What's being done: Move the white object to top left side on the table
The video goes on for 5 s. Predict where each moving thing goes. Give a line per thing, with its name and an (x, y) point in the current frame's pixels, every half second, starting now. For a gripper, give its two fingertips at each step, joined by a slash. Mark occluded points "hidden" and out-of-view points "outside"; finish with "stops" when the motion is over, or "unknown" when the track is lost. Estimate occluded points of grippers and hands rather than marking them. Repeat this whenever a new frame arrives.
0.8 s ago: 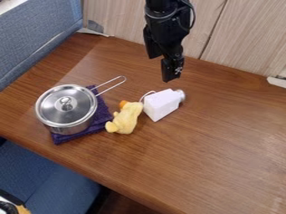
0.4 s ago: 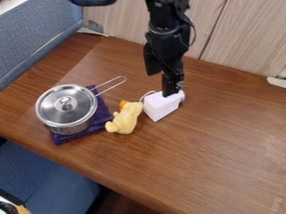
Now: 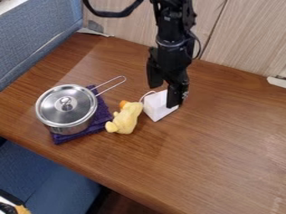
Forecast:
white salt shaker with silver cap: (163, 104) (163, 104) (164, 105) (165, 109) (163, 88) (161, 61) (158, 46) (151, 51) (149, 57) stops
black robot gripper: (155, 87)/(172, 106) (151, 90)/(170, 108) (153, 94)/(169, 111) (157, 101)/(169, 117) (155, 81)/(167, 95) (153, 54)/(164, 66) (150, 39)/(160, 51) (144, 44)/(153, 56) (143, 50)/(154, 61) (141, 49)/(153, 62) (138, 35)/(152, 49)

